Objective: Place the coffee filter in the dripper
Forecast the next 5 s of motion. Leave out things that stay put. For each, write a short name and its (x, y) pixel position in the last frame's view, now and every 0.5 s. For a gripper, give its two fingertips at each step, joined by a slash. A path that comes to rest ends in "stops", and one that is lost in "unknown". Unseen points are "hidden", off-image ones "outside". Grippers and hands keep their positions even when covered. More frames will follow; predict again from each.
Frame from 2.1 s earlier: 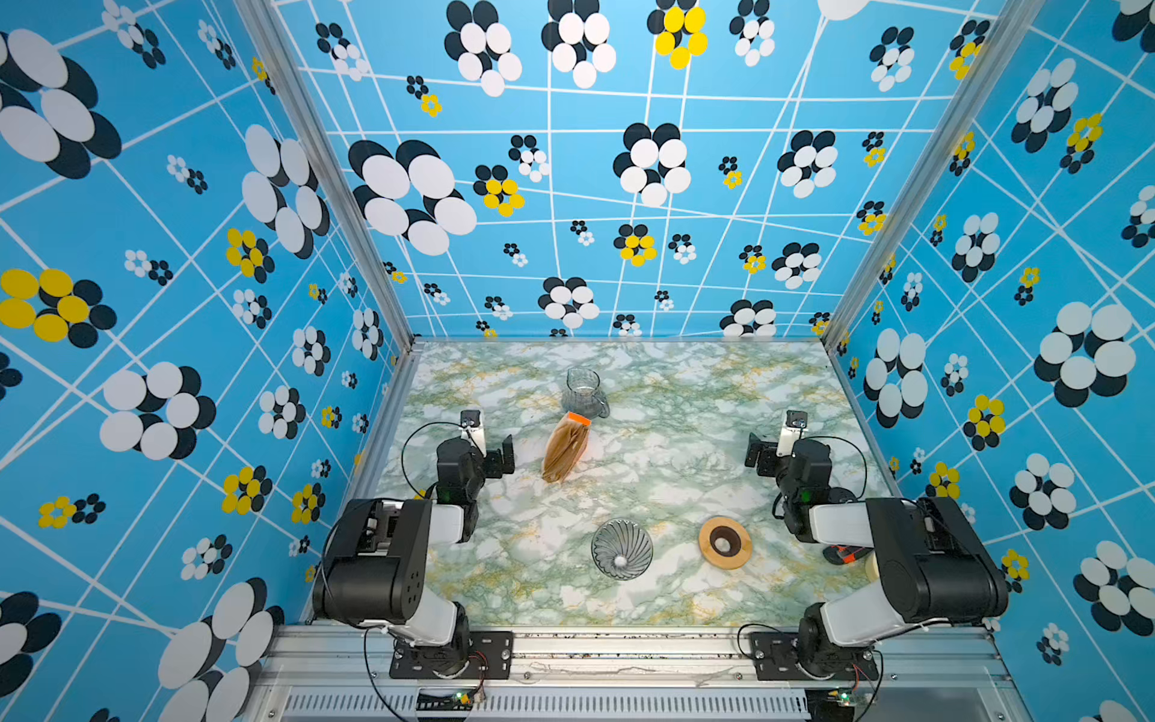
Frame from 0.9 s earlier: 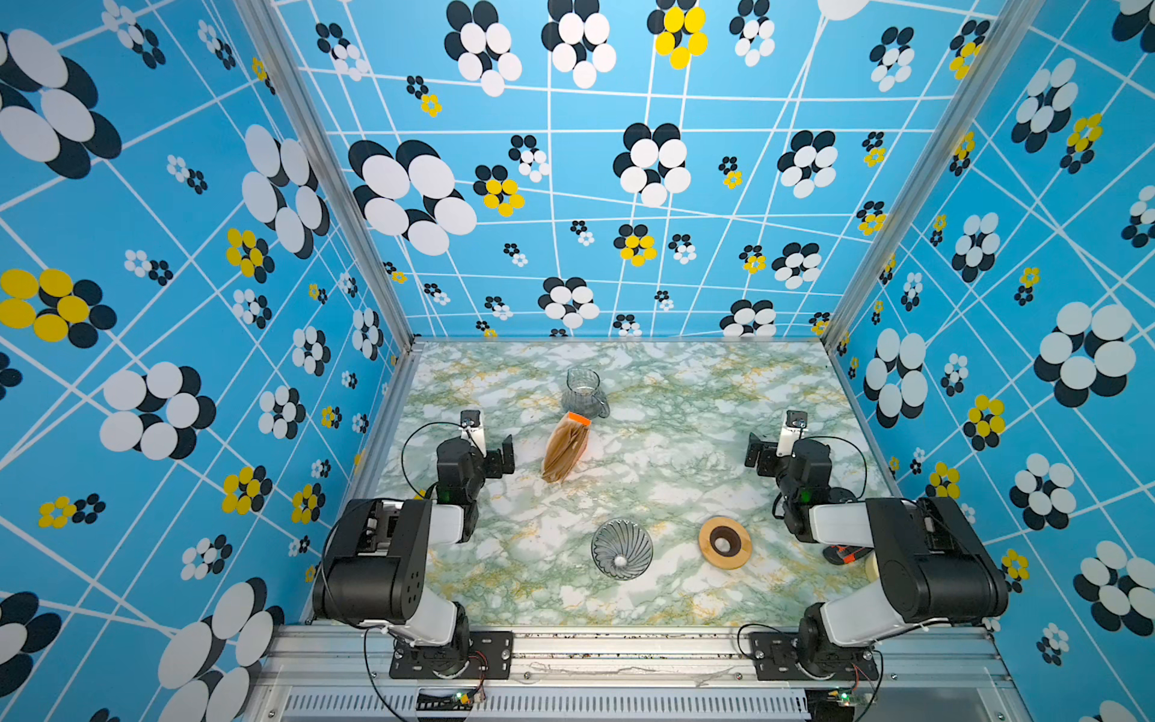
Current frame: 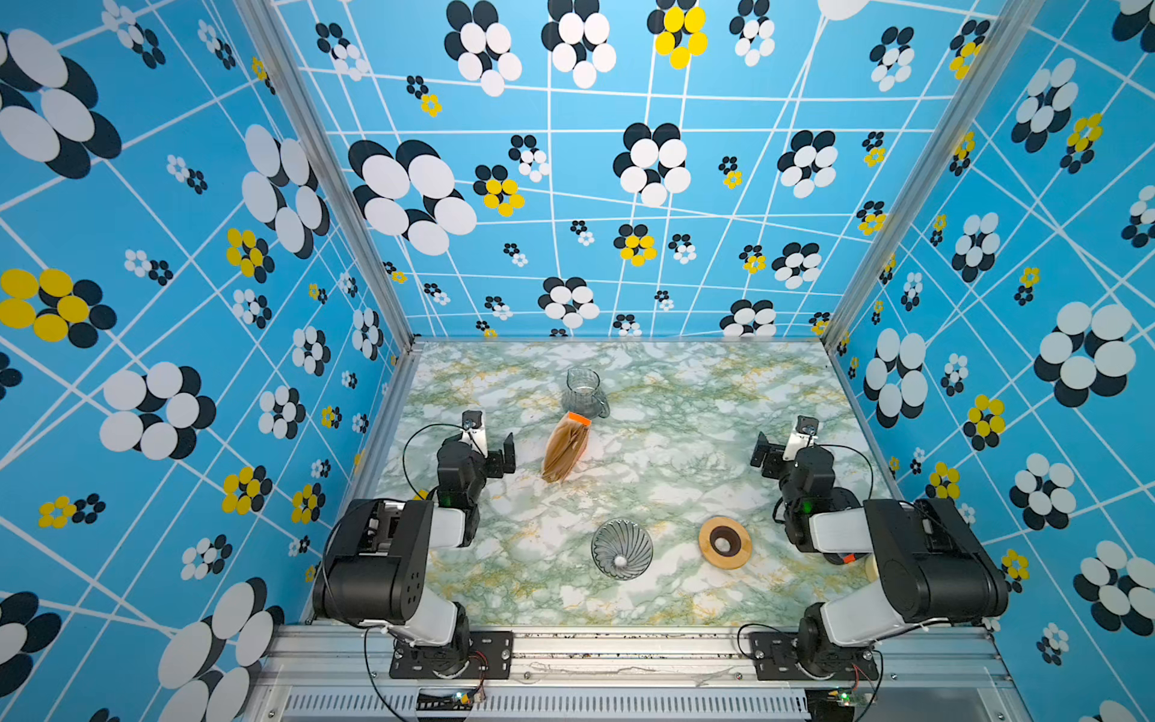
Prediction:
robot's left gripper: (469, 433)/(511, 436) (471, 411)/(516, 415) (493, 363)/(539, 364) (526, 365)/(566, 363) (525, 377)/(566, 377) (521, 381)/(562, 379) (528, 381)/(568, 382) stops
robot's right gripper: (762, 434)/(807, 442) (774, 419)/(821, 431) (764, 403)/(808, 417) (728, 394)/(763, 404) (688, 383)/(722, 385) (643, 386)/(662, 381) (616, 398)/(632, 391) (606, 397)/(619, 391) (601, 397)/(613, 391) stops

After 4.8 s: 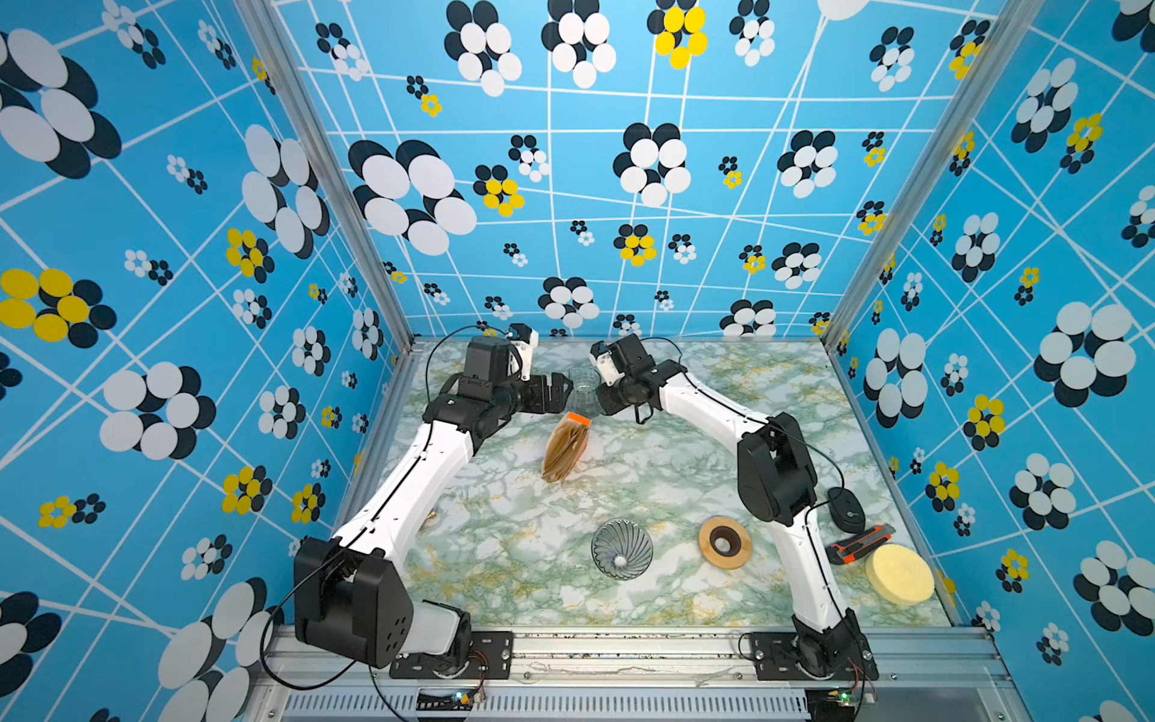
glass carafe: (585, 393) (585, 393) (587, 393) (610, 413) (640, 434) (647, 442) stops
robot's left gripper: (530, 382)/(572, 385) (530, 382)/(571, 385) (530, 382)/(571, 385) (531, 382)/(572, 386) (534, 383)/(575, 387) (536, 384)/(577, 389) (537, 385)/(578, 390) (589, 419)/(629, 437) (603, 466)/(645, 478) (642, 483)/(683, 491) (669, 488)/(709, 500)
robot's right gripper: (600, 399)/(607, 395) (598, 403)/(605, 399) (600, 404)/(605, 401) (624, 423)/(629, 420) (656, 450)/(662, 448) (658, 460)/(667, 458) (652, 455)/(673, 450) (665, 477)/(691, 470) (695, 500)/(721, 500) (718, 511)/(743, 522) (732, 535)/(757, 549)

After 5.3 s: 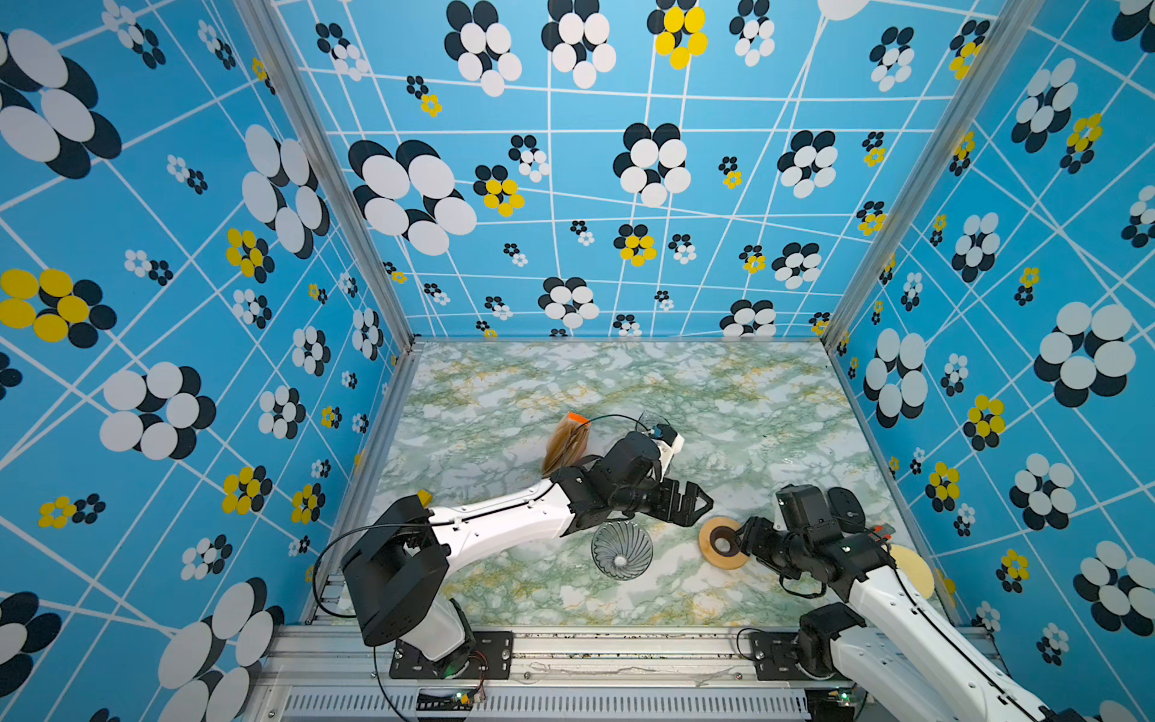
wooden dripper ring: (724, 541) (724, 541) (716, 536) (711, 534) (709, 531) (714, 527) (717, 524) (710, 504) (683, 466) (655, 438) (646, 425)
robot's left gripper: (672, 492)/(711, 505) (670, 493)/(710, 507) (661, 483)/(701, 494) (658, 486)/(697, 495) (659, 488)/(697, 495) (662, 498)/(700, 502) (664, 489)/(701, 492) (635, 460)/(666, 458) (604, 461)/(623, 450) (608, 450)/(616, 438) (619, 443)/(622, 431)
robot's right gripper: (734, 538)/(759, 552) (726, 537)/(747, 551) (720, 528)/(736, 539) (721, 529)/(732, 536) (721, 526)/(729, 531) (723, 520)/(729, 523) (726, 517)/(731, 519) (725, 494)/(730, 496) (697, 452)/(700, 454) (670, 426)/(671, 428) (662, 415)/(661, 417)

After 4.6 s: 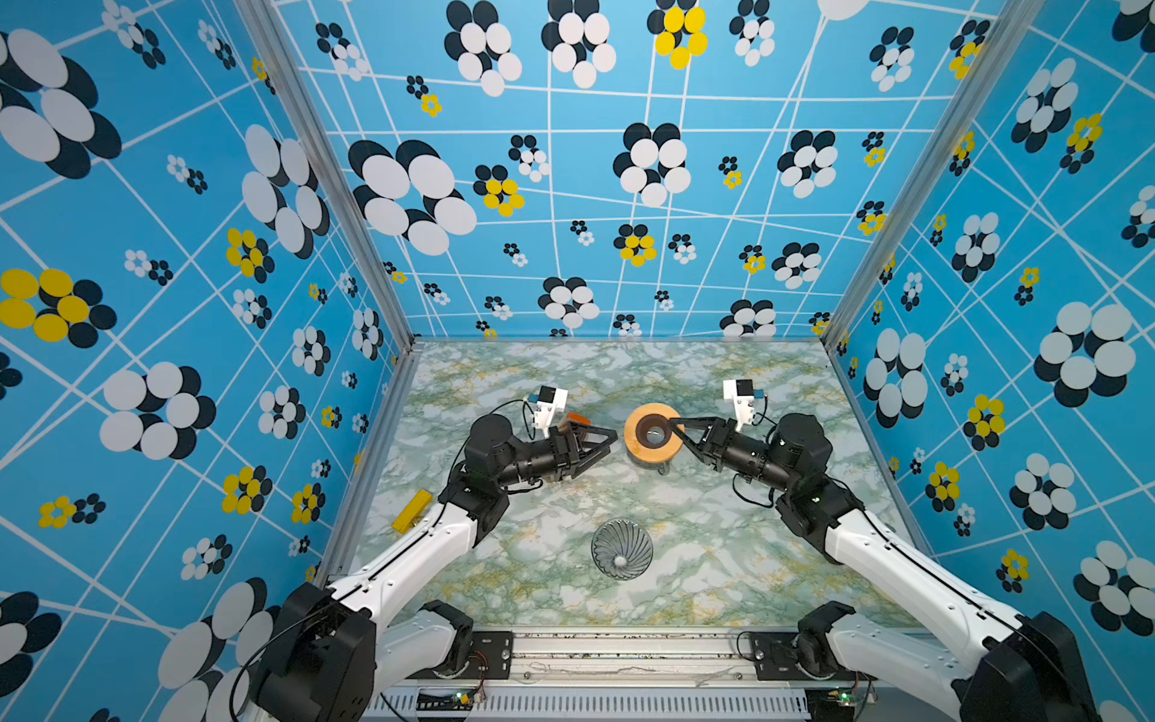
robot's left gripper: (609, 448)/(616, 435) (621, 442)/(624, 431) (628, 433)/(629, 426) (627, 431)/(627, 426) (627, 428)/(628, 425) (627, 429)/(628, 426) (626, 431)/(627, 429) (629, 432)/(630, 429) (645, 420)/(647, 417) stops
robot's right gripper: (669, 422)/(670, 425) (661, 413)/(661, 415) (658, 411)/(658, 414) (658, 414)/(658, 416) (659, 413)/(658, 415) (658, 414)/(657, 419) (665, 420)/(665, 426) (690, 449)/(700, 454) (704, 476)/(733, 477) (715, 484)/(749, 483) (715, 482)/(752, 480)

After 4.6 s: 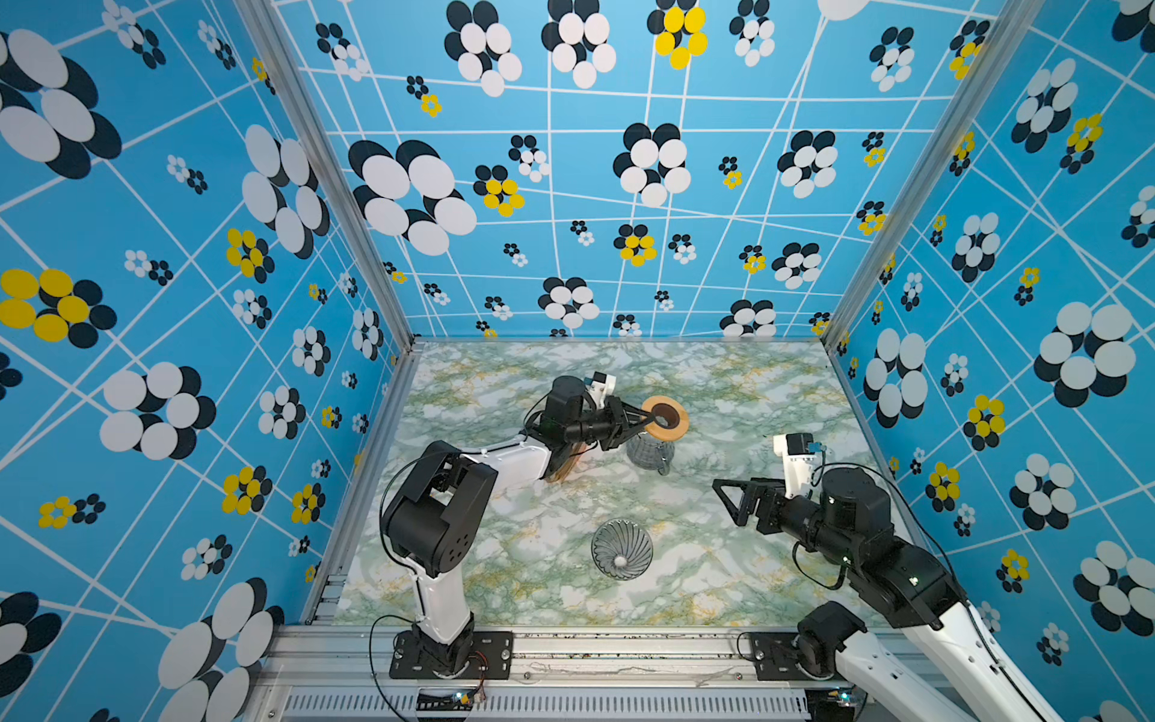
wooden dripper ring: (664, 417) (661, 419) (658, 421) (655, 422) (653, 426) (648, 428) (640, 429) stops
robot's left gripper: (652, 421)/(654, 417) (648, 426)/(650, 422) (644, 426)/(646, 422) (643, 426)/(647, 421) (638, 432)/(643, 425) (629, 431)/(640, 420) (618, 432)/(631, 421) (604, 427)/(618, 417) (604, 432)/(622, 422) (608, 412)/(628, 409) (596, 417)/(619, 424)
robot's right gripper: (715, 483)/(750, 482) (715, 482)/(752, 480) (715, 483)/(752, 481) (704, 478)/(741, 476) (705, 476)/(741, 473) (704, 477)/(740, 475) (699, 478)/(736, 477) (689, 458)/(716, 461) (674, 432)/(690, 437) (661, 418)/(676, 422) (651, 417)/(665, 419)

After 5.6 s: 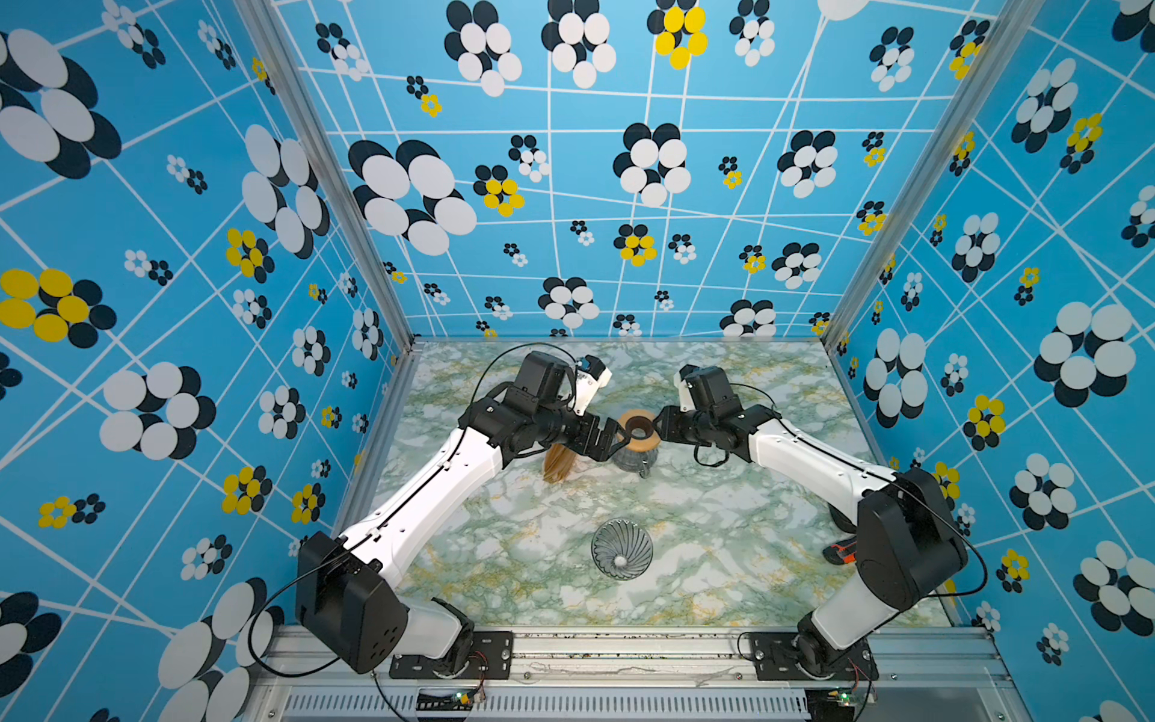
robot's left gripper: (592, 421)/(629, 439) (591, 420)/(628, 439) (591, 420)/(628, 439) (591, 420)/(628, 439) (601, 430)/(633, 455) (590, 455)/(617, 488) stops
robot's right gripper: (653, 424)/(668, 426) (649, 427)/(663, 429) (649, 426)/(662, 428) (657, 431)/(670, 433) (654, 463)/(670, 464) (650, 511)/(669, 507) (649, 538)/(668, 534) (643, 537)/(659, 537) (641, 539)/(655, 539) stops

